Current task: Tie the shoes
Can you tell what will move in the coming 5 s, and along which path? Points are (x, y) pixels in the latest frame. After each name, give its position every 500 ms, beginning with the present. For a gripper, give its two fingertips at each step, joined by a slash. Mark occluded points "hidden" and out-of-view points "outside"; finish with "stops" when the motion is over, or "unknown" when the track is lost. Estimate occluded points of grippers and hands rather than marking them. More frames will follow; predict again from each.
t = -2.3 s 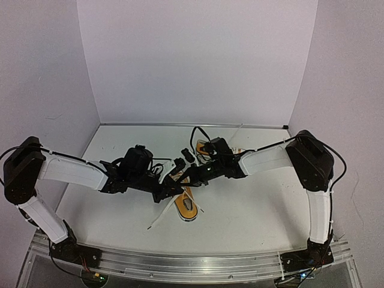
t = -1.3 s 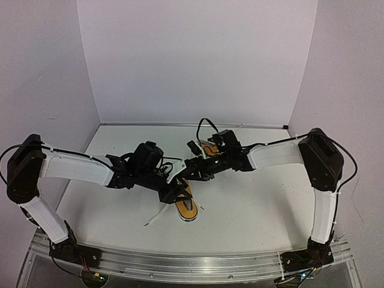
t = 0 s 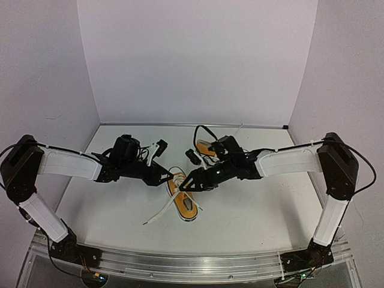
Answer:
left gripper: (173, 177)/(173, 175) (173, 177)/(172, 175) (174, 176)/(174, 174) (177, 178)/(177, 176) (181, 181)/(181, 179) (185, 184)/(185, 182) (185, 185)/(185, 183) (181, 183)/(181, 181) (177, 181)/(177, 179) stops
right gripper: (180, 190)/(179, 188) (171, 183)/(170, 181) (175, 190)/(174, 188) (181, 191)/(180, 189) (187, 191)/(185, 189) (191, 191)/(189, 190) (192, 192)/(191, 190) (196, 195)/(195, 192) (200, 195)/(199, 194) (200, 197)/(199, 195) (201, 191)/(199, 189)

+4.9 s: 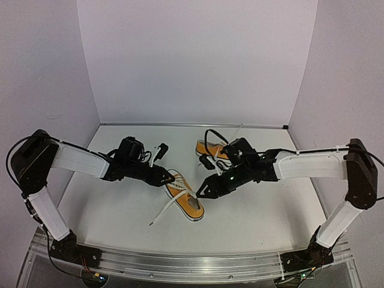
left gripper: (175, 180)/(175, 178) (174, 179)/(174, 177) (174, 179)/(174, 177) (174, 180)/(174, 178) (174, 183)/(174, 181) (175, 185)/(175, 184) (182, 184)/(182, 182) (189, 183)/(189, 180) (191, 184)/(191, 182) (190, 185)/(191, 183) (185, 181)/(185, 179)
right gripper: (197, 197)/(196, 195) (203, 187)/(202, 185) (194, 197)/(193, 194) (193, 198)/(191, 195) (197, 199)/(196, 197) (202, 200)/(201, 198) (204, 200)/(202, 198) (204, 200)/(203, 197) (204, 200)/(203, 197) (204, 200)/(203, 198) (206, 203)/(205, 200)

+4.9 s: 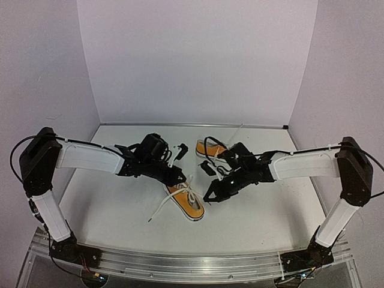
left gripper: (186, 181)/(186, 179) (181, 182)/(181, 179) (181, 181)/(181, 179) (181, 181)/(181, 179) (181, 182)/(181, 180) (180, 182)/(180, 180) (178, 182)/(178, 179) stops
right gripper: (205, 202)/(203, 199) (217, 209)/(216, 206) (215, 203)/(214, 200) (206, 200)/(205, 197) (196, 197)/(195, 194) (195, 196)/(194, 193) (198, 196)/(197, 194) (200, 198)/(199, 195) (194, 190)/(192, 188) (194, 192)/(192, 189) (195, 194)/(194, 192)

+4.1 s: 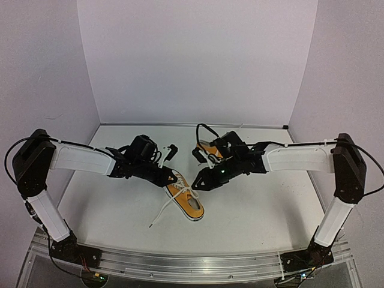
left gripper: (177, 181)/(177, 179) (177, 181)/(177, 179) (177, 181)/(177, 179) (177, 181)/(177, 179) (175, 181)/(175, 178) (175, 181)/(175, 178) (176, 183)/(177, 181) (185, 173)/(185, 171) (185, 177)/(185, 175) (187, 179)/(188, 177) (188, 182)/(189, 180)
right gripper: (193, 190)/(191, 187) (194, 192)/(193, 190) (195, 195)/(194, 192) (197, 197)/(195, 195) (204, 200)/(202, 197) stops

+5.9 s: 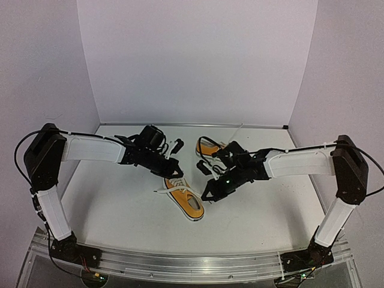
left gripper: (183, 176)/(183, 175) (178, 175)/(178, 173) (182, 179)/(182, 177) (188, 183)/(189, 181) (190, 183)/(191, 181) (189, 184)/(190, 182) (186, 185)/(186, 182) (184, 184)/(185, 182) stops
right gripper: (203, 200)/(201, 198) (204, 203)/(203, 201) (204, 203)/(203, 201) (204, 203)/(203, 201) (204, 203)/(203, 201) (204, 203)/(202, 201) (205, 205)/(204, 203) (206, 203)/(204, 200) (197, 199)/(196, 196) (194, 195)/(192, 192) (198, 198)/(197, 196)

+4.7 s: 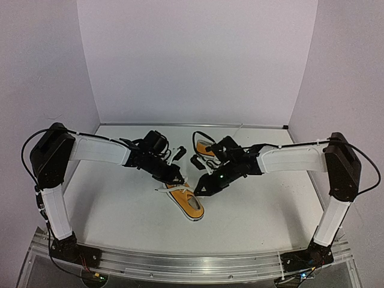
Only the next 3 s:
left gripper: (184, 183)/(184, 181) (182, 182)/(183, 180) (181, 182)/(182, 179) (177, 178)/(177, 176) (170, 180)/(171, 177) (167, 182)/(168, 179) (168, 177)/(169, 175)
right gripper: (195, 196)/(194, 193) (201, 200)/(199, 198) (205, 204)/(204, 202) (201, 203)/(200, 201) (199, 209)/(197, 206) (196, 217)/(194, 215) (181, 213)/(180, 211)

